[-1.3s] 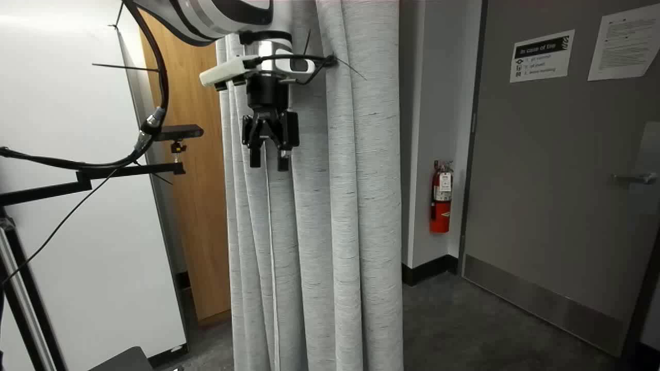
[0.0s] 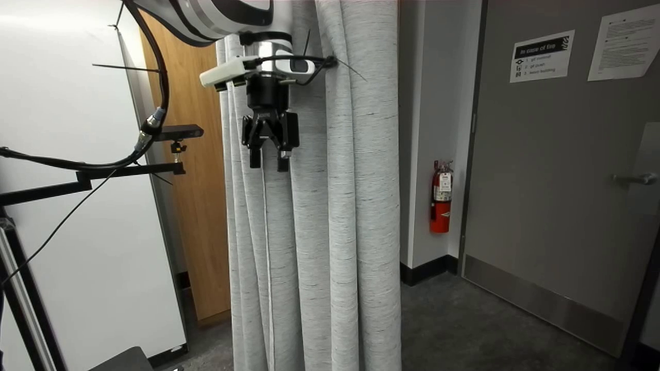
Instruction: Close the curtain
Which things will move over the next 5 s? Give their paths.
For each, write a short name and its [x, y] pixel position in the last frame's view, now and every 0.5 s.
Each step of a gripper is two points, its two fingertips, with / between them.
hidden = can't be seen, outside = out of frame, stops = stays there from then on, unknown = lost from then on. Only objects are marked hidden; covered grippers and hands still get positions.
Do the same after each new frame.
gripper: [282, 171]/[257, 168] [282, 171]/[257, 168] [282, 171]/[257, 168] [286, 175]/[260, 172] [303, 172]/[275, 174] [330, 165]/[297, 171] [352, 159]/[315, 167] [369, 152]/[329, 161] [376, 148]/[336, 158] [374, 143]/[336, 155] [374, 127]/[338, 141]

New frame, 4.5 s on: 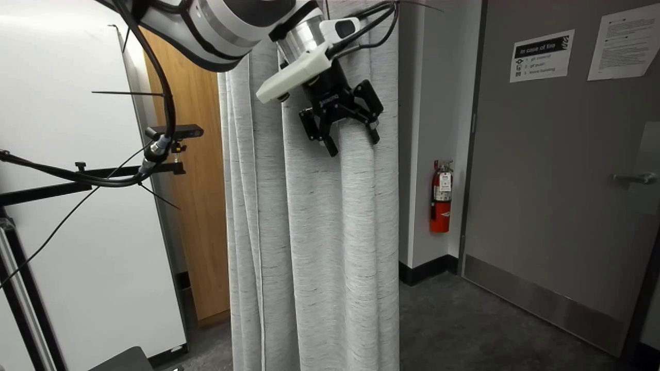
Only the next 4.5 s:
gray curtain: [311, 183] [313, 183] [316, 184] [338, 185] [359, 187] [389, 186] [422, 185] [431, 184] [438, 184] [441, 183]
gripper: [374, 142]/[336, 154] [373, 127]/[338, 140] [368, 134]/[353, 140] [392, 135]/[390, 135] [461, 124]/[458, 124] [529, 108]/[526, 109] [593, 90]/[590, 91] outside outside outside

